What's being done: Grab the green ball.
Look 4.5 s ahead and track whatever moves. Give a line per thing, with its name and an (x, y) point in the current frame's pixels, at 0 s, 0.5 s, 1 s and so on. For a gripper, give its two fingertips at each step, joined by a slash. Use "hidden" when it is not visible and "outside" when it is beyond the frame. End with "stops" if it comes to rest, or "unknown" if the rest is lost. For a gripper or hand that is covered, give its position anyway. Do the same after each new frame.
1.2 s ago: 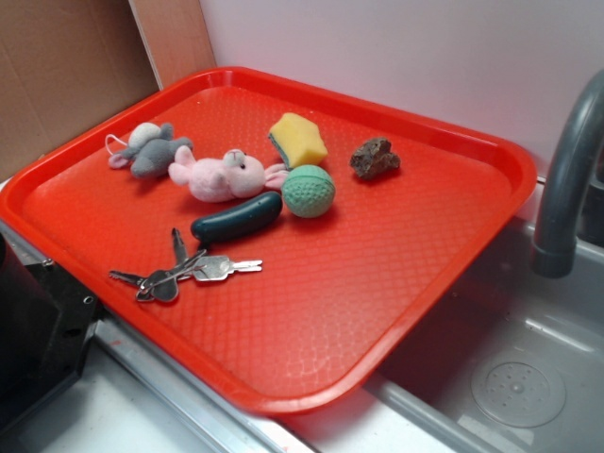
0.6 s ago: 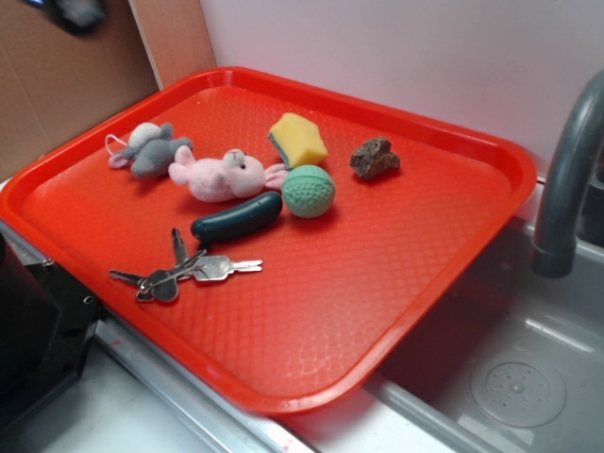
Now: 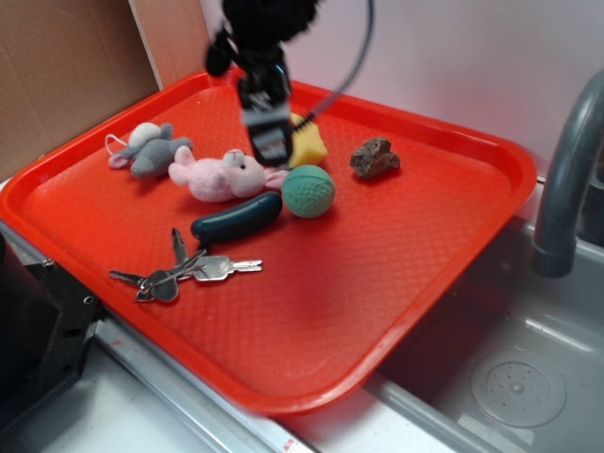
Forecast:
green ball: (308, 192) (306, 196) (309, 193) (316, 180) (325, 160) (325, 160) (326, 159) (318, 157) (225, 79) (135, 2)
dark green toy cucumber: (238, 219) (232, 220) (224, 223) stops
yellow and green sponge: (297, 143) (297, 142) (296, 140) (294, 136) (291, 132) (291, 132) (284, 130) (259, 142) (248, 147) (243, 148)
robot's right gripper: (281, 102)/(288, 146) (312, 203)/(314, 249) (316, 204)/(317, 251) (287, 87)/(292, 118) (302, 116)/(303, 146) (300, 118)/(302, 156) (319, 148)/(317, 186) (325, 172)/(326, 198) (258, 99)/(266, 119) outside

